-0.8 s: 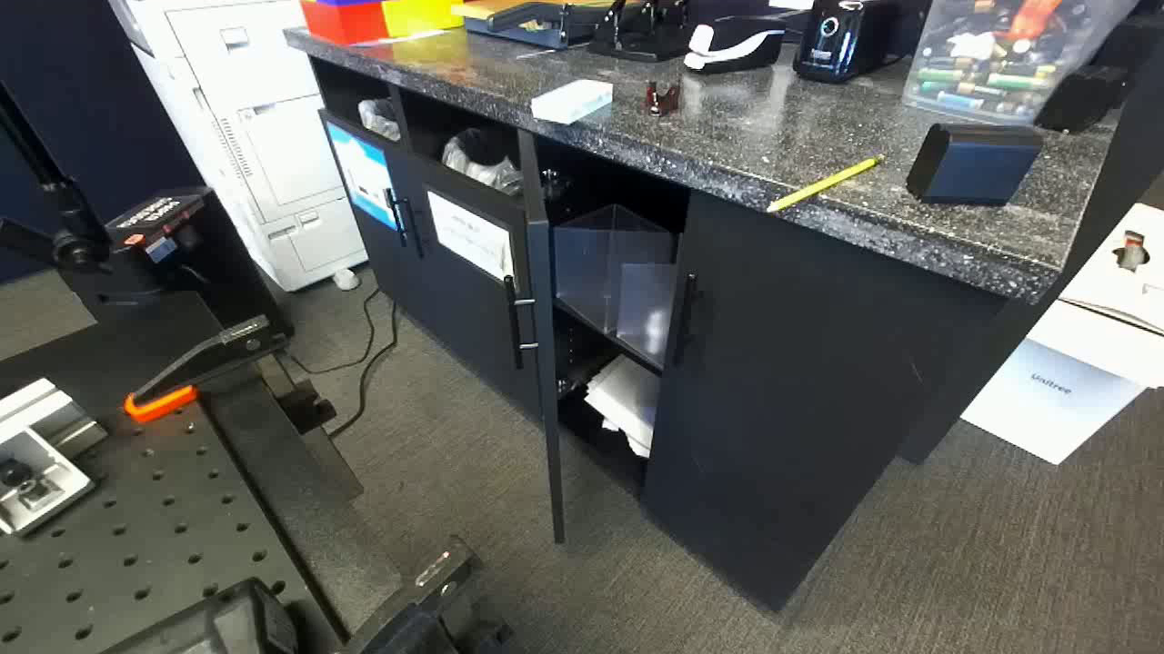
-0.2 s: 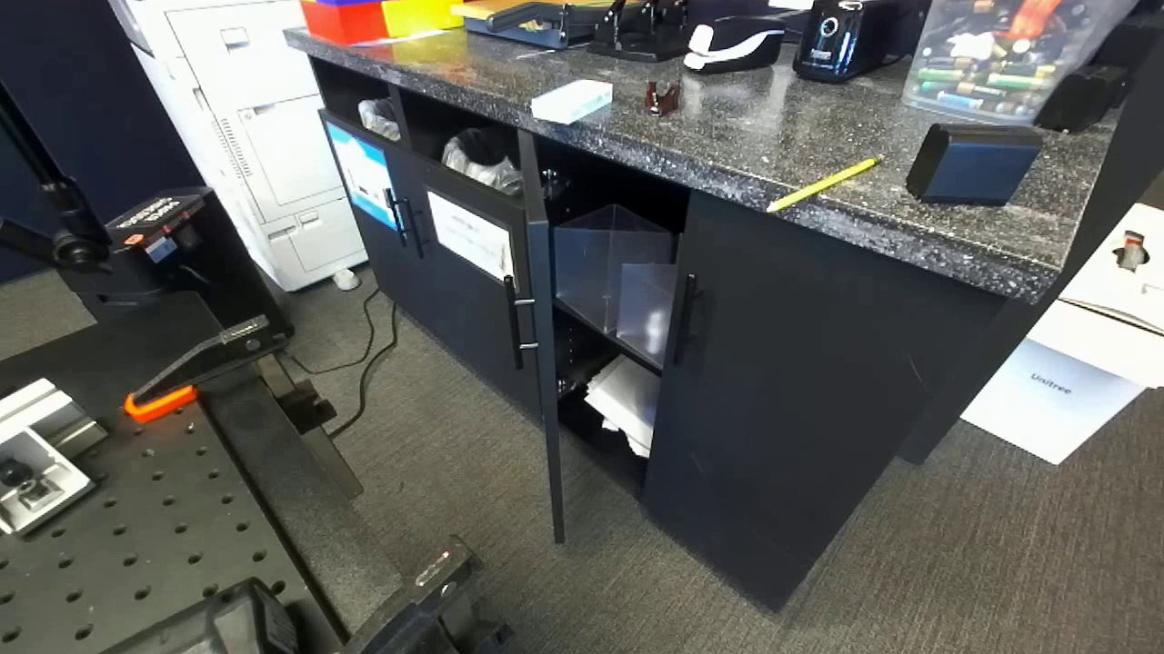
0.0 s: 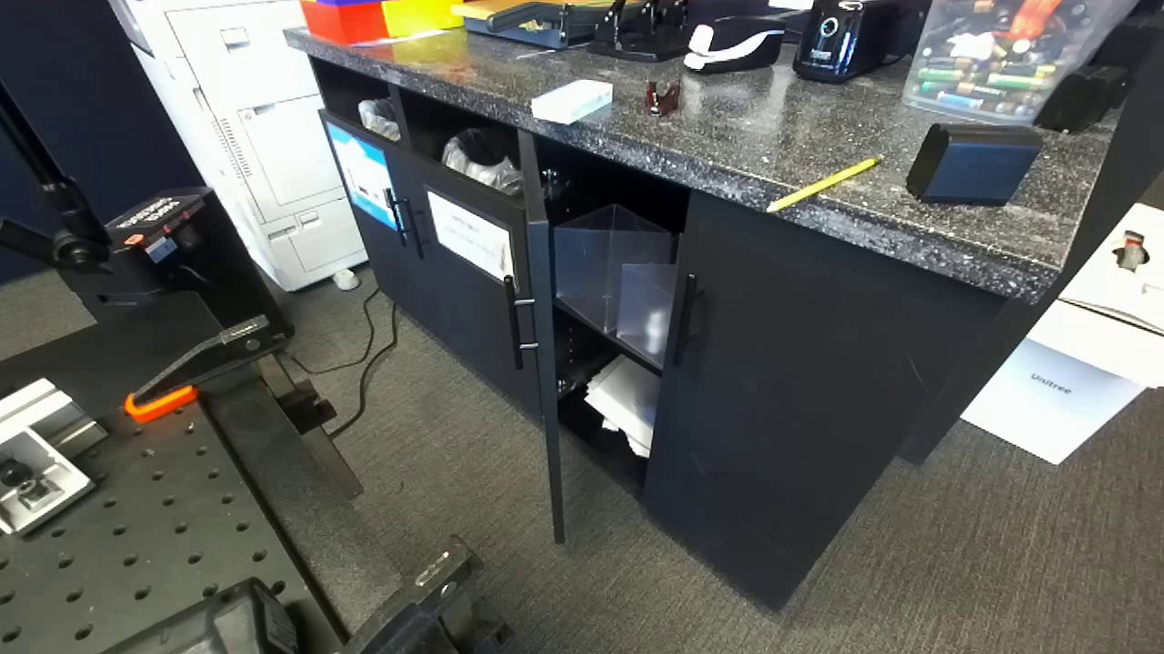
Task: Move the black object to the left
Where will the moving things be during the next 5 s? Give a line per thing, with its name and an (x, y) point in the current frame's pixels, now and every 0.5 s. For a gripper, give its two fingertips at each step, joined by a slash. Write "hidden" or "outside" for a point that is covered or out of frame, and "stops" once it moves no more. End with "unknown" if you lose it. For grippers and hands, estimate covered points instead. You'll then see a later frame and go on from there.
black rectangular box: (973, 163) (973, 163) (973, 163) (973, 163) (973, 163) (973, 163) (973, 163) (973, 163) (969, 159) (944, 127) (788, 78)
gripper: outside outside outside (934, 30)/(806, 30) (987, 96)/(898, 70) (994, 148)/(923, 112) (984, 160)/(923, 121) (977, 176)/(920, 134) (961, 179)/(932, 155) (935, 143)/(907, 125) (789, 86)/(767, 73)

